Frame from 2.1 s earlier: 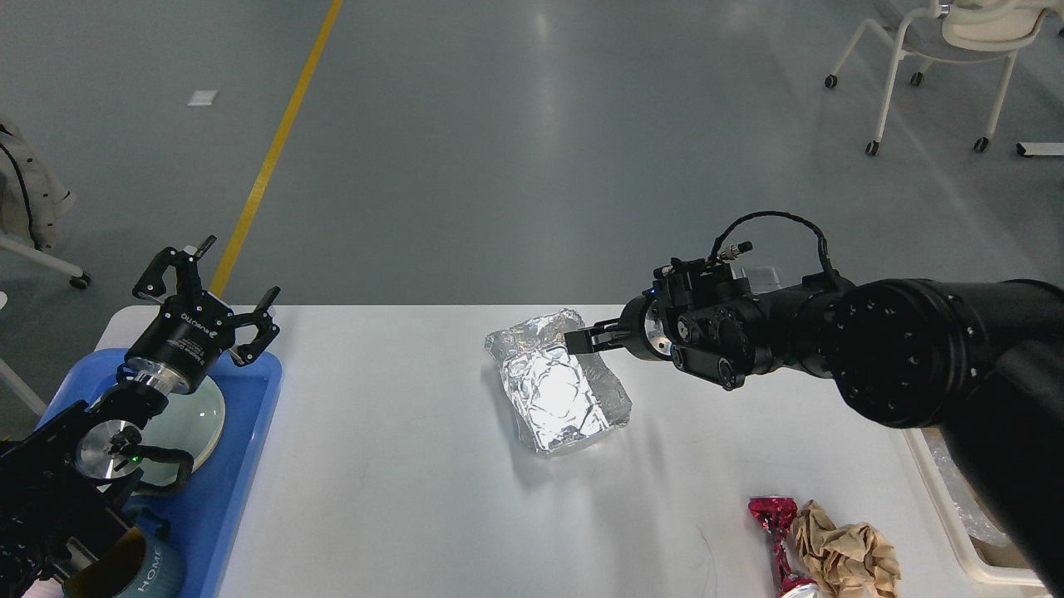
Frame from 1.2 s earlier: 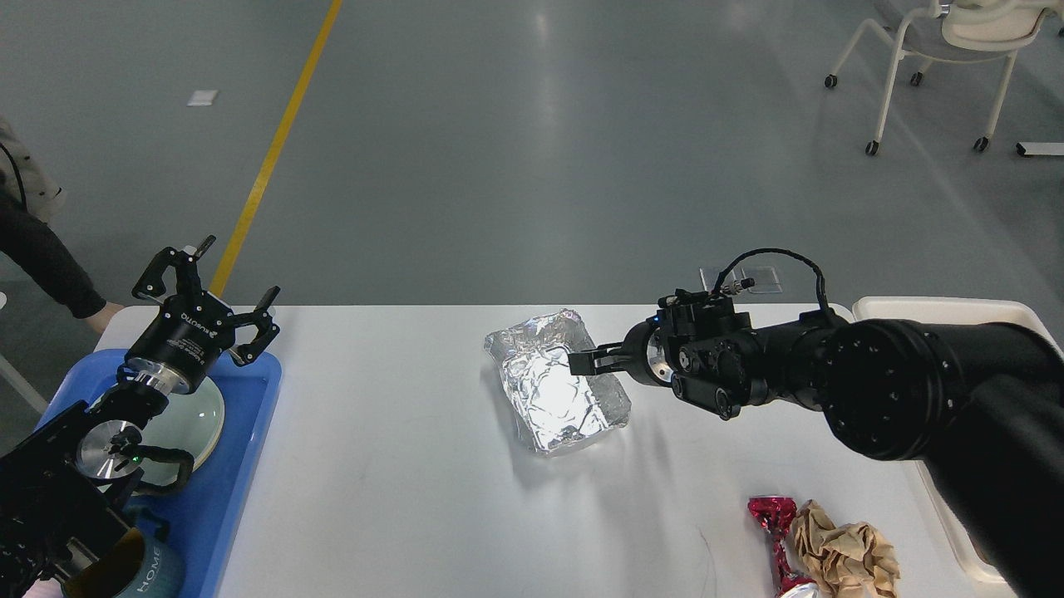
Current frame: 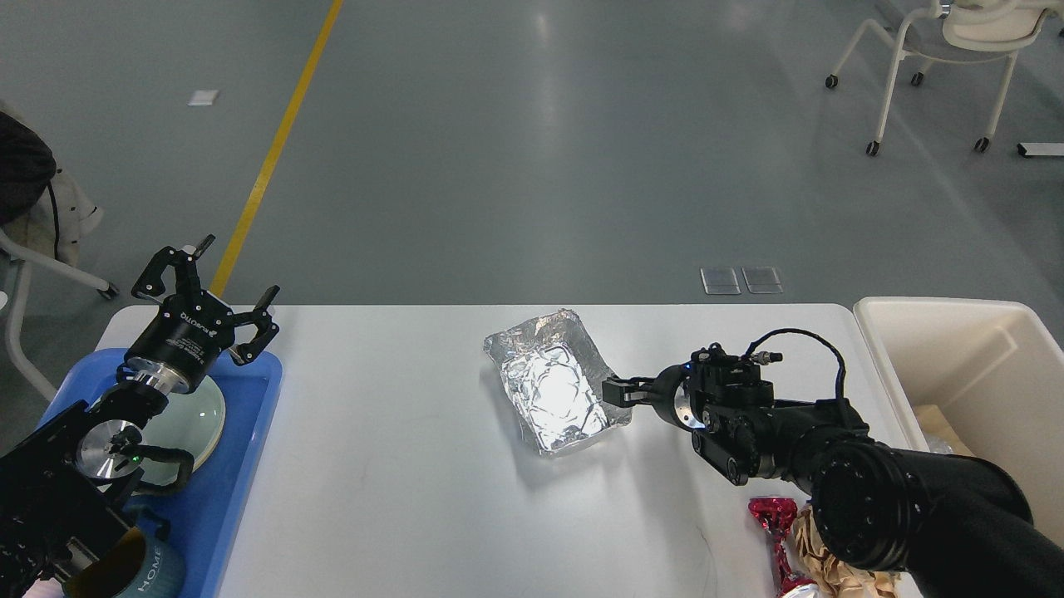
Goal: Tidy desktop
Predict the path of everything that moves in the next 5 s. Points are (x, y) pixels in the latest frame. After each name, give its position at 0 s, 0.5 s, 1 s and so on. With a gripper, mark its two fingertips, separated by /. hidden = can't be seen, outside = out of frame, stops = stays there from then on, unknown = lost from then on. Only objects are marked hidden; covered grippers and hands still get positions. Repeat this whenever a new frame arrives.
aluminum foil tray: (557, 382) (565, 385) (613, 312) (776, 179) (1018, 284) (989, 432) (988, 467) (988, 503) stops
robot's right gripper: (617, 378)/(658, 374) (631, 380)/(631, 380) (670, 325)/(670, 325) (822, 170)/(822, 170) outside (1050, 422)/outside outside (835, 231)/(919, 226) (842, 370)/(914, 376) (843, 512)/(913, 518) (825, 536)/(894, 546)

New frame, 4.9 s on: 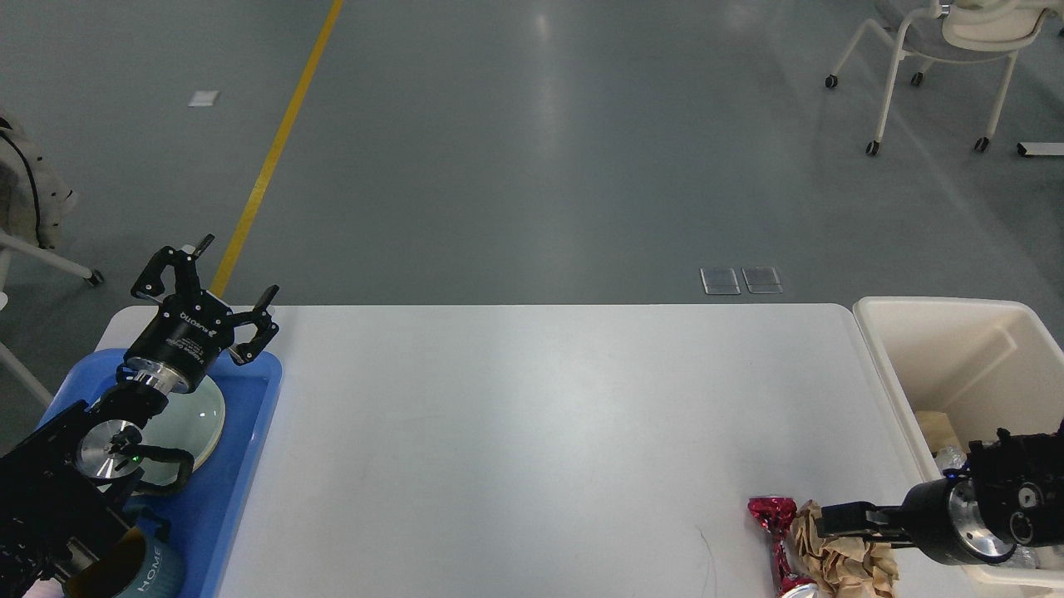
crumpled brown paper: (844, 555) (859, 552) (853, 476) (896, 147) (1018, 231) (1026, 372) (1004, 447) hidden hidden hidden hidden
robot's right gripper: (822, 531)/(890, 541) (834, 551)/(896, 559) (862, 513)/(862, 513) (903, 147)/(903, 147) outside (1010, 406)/outside (991, 426)/outside (925, 419)/(1008, 432) (817, 160)/(907, 162) (742, 431)/(812, 428) (749, 513)/(816, 514)

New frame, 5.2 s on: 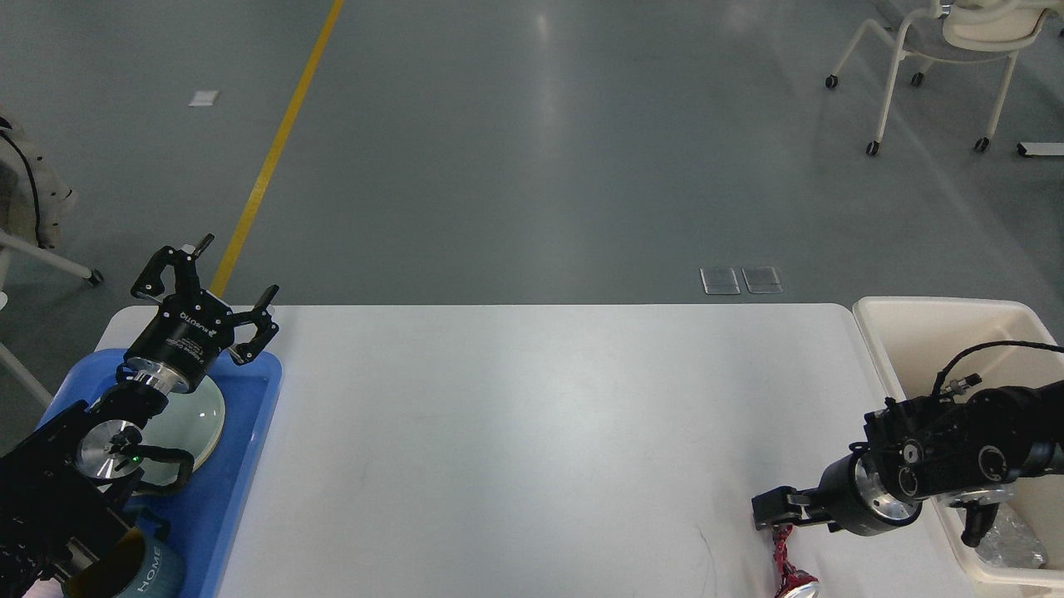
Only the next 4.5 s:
crushed red can: (786, 548) (786, 547) (795, 535) (854, 412) (923, 244) hidden (1019, 458) hidden hidden hidden
robot's right gripper: (757, 520)/(823, 522) (764, 521)/(829, 523) (787, 530)/(787, 530) (821, 464)/(821, 464) (919, 224)/(919, 224) outside (973, 459)/(1051, 459) (983, 437)/(1062, 440) outside/(825, 46) unknown

